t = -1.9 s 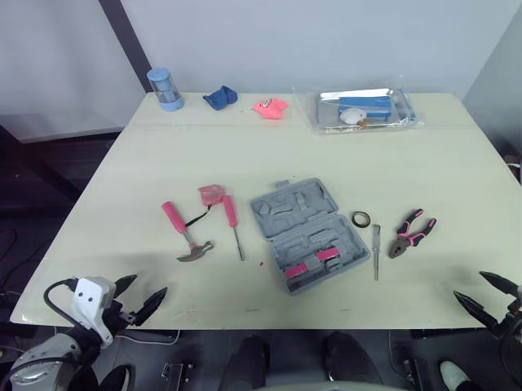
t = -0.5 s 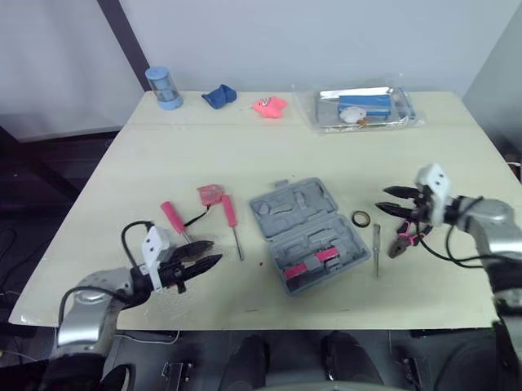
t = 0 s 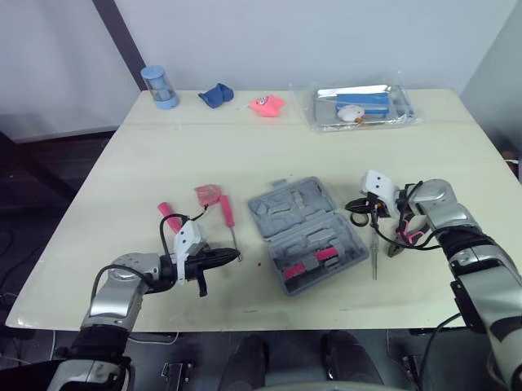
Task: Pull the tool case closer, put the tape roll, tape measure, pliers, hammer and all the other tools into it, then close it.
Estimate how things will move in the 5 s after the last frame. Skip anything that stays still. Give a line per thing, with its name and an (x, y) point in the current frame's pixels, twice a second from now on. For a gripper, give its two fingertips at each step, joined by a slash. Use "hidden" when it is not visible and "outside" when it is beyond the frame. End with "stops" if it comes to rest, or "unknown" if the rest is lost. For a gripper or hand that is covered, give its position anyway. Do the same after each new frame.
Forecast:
grey tool case: (308, 235) (301, 235) (299, 237) (298, 238) (297, 244) (295, 254) (294, 272) (292, 285) (295, 290) stops
left gripper: (239, 251)/(241, 253) (246, 250)/(248, 253) (253, 247)/(254, 250) (258, 245)/(259, 247) (257, 247)/(258, 249) (253, 252)/(254, 255) (252, 264)/(253, 266) (250, 275)/(251, 277) (252, 280)/(252, 283) (253, 282)/(253, 284) (248, 283)/(248, 286)
right gripper: (344, 208)/(346, 205) (334, 212)/(335, 209) (328, 214)/(329, 212) (326, 217)/(327, 215) (328, 228)/(328, 226) (329, 242)/(329, 241) (332, 263)/(333, 262) (333, 277)/(334, 275) (334, 282)/(335, 280) (335, 283)/(336, 281) (346, 286)/(346, 284)

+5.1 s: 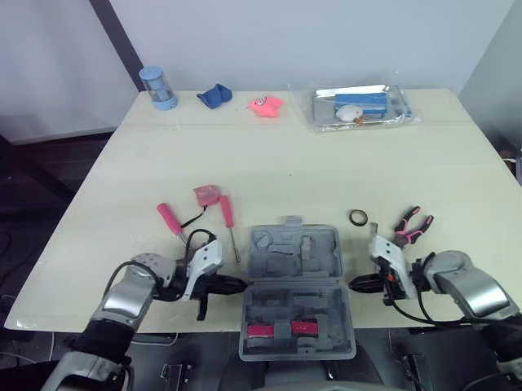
black tape roll: (357, 218) (360, 219) (360, 219) (360, 219) (360, 219) (360, 219) (360, 219) (359, 218) (360, 218) (342, 218) (312, 219)
left gripper: (247, 283)/(247, 286) (195, 252)/(198, 255) (123, 269)/(146, 279) (149, 250)/(171, 271) (206, 231)/(218, 264) (229, 232)/(235, 271) (234, 234)/(238, 276) (238, 229)/(242, 271) (240, 225)/(245, 268) (230, 226)/(238, 267) (212, 227)/(224, 265)
right gripper: (348, 287)/(349, 284) (404, 267)/(405, 264) (469, 295)/(492, 283) (459, 272)/(483, 251) (403, 242)/(416, 213) (375, 242)/(378, 210) (371, 244)/(373, 214) (364, 238)/(365, 212) (361, 230)/(362, 211) (344, 226)/(344, 212) (314, 227)/(314, 213)

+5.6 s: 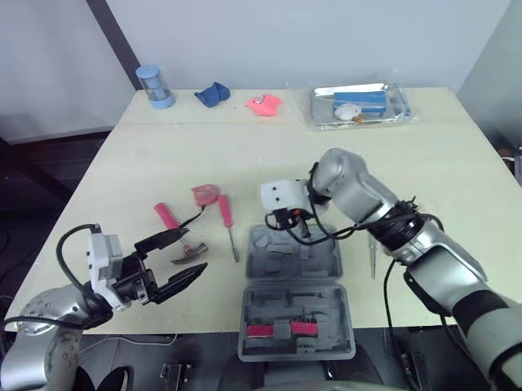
black tape roll: (275, 221) (260, 237) (261, 239) (261, 239) (260, 239) (260, 239) (260, 239) (260, 239) (263, 239) stops
left gripper: (189, 229)/(208, 262) (185, 229)/(205, 260) (183, 229)/(204, 260) (183, 232)/(204, 263) (185, 234)/(205, 264) (184, 233)/(204, 264) (183, 234)/(203, 265) (182, 233)/(202, 264) (161, 234)/(186, 260) (118, 265)/(146, 279) (119, 267)/(148, 278)
right gripper: (277, 228)/(277, 214) (262, 244)/(262, 229) (261, 247)/(262, 232) (259, 246)/(260, 229) (252, 241)/(255, 219) (250, 238)/(252, 221) (250, 243)/(252, 230) (250, 239)/(251, 226) (293, 221)/(299, 208) (428, 259)/(443, 252) (445, 282)/(472, 270)

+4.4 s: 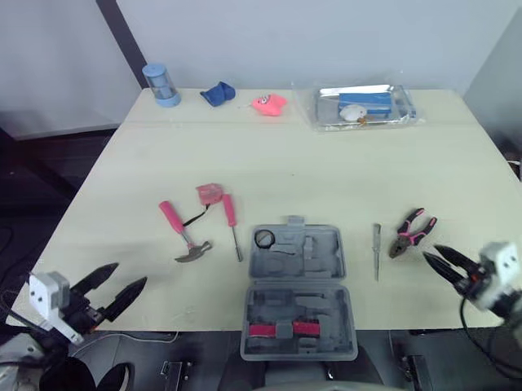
pink tape measure: (210, 194) (210, 194) (210, 194) (210, 194) (210, 194) (213, 193) (214, 195) (215, 205) (216, 220) (217, 235) (215, 252)
pink-handled hammer: (184, 233) (184, 233) (184, 233) (184, 233) (184, 233) (186, 232) (187, 231) (189, 232) (193, 236) (193, 245) (192, 257)
left gripper: (118, 263)/(147, 277) (115, 275)/(144, 286) (137, 236)/(167, 246) (172, 217)/(201, 216) (195, 212)/(221, 208) (202, 210)/(214, 209) (208, 211)/(213, 211) (214, 223)/(218, 223) (218, 239)/(221, 240) (210, 257)/(213, 258) (205, 275)/(207, 277)
right gripper: (423, 252)/(434, 245) (450, 288)/(479, 279) (422, 256)/(446, 236) (399, 248)/(415, 214) (390, 248)/(402, 208) (390, 249)/(403, 208) (390, 250)/(402, 209) (389, 252)/(402, 210) (388, 254)/(401, 212) (388, 255)/(400, 213) (393, 274)/(398, 228)

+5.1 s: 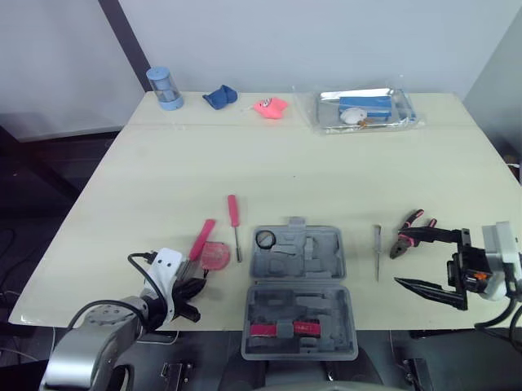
pink tape measure: (214, 256) (213, 268) (213, 273) (214, 274) (213, 275) (213, 275) (214, 274) (235, 249) (292, 232) (328, 233) (346, 241)
left gripper: (204, 279)/(206, 280) (206, 293)/(209, 295) (200, 291)/(211, 302) (189, 279)/(214, 304) (196, 259)/(212, 291) (207, 262)/(220, 296) (208, 261)/(221, 291) (232, 233)/(238, 266) (293, 216)/(291, 251) (332, 216)/(326, 251) (333, 217)/(326, 257)
right gripper: (394, 278)/(397, 231) (392, 289)/(389, 239) (389, 293)/(385, 241) (387, 291)/(384, 239) (383, 288)/(381, 235) (383, 288)/(380, 235) (383, 287)/(380, 235) (373, 269)/(375, 225) (346, 250)/(356, 226) (329, 240)/(338, 234) (343, 243)/(348, 244)

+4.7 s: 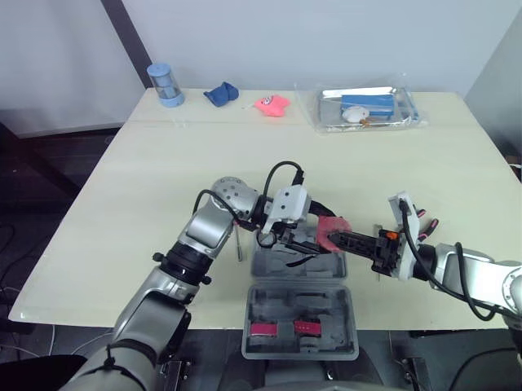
pink tape measure: (333, 234) (356, 245) (400, 288) (400, 290) (400, 290) (400, 289) (400, 289) (400, 287) (401, 276) (401, 266) (368, 247)
left gripper: (337, 217)/(331, 252) (331, 217)/(322, 261) (292, 235)/(277, 283) (282, 248)/(265, 303) (269, 249)/(252, 308) (258, 253)/(241, 314) (261, 260)/(242, 325) (262, 255)/(245, 319) (258, 250)/(245, 311) (254, 244)/(245, 303) (242, 237)/(239, 290)
right gripper: (327, 236)/(333, 237) (353, 248)/(359, 248) (397, 291)/(402, 292) (393, 292)/(399, 293) (406, 304)/(406, 281) (415, 312)/(409, 271) (410, 306)/(400, 267) (408, 306)/(396, 268) (405, 294)/(394, 258) (402, 283)/(391, 248) (370, 263)/(363, 233)

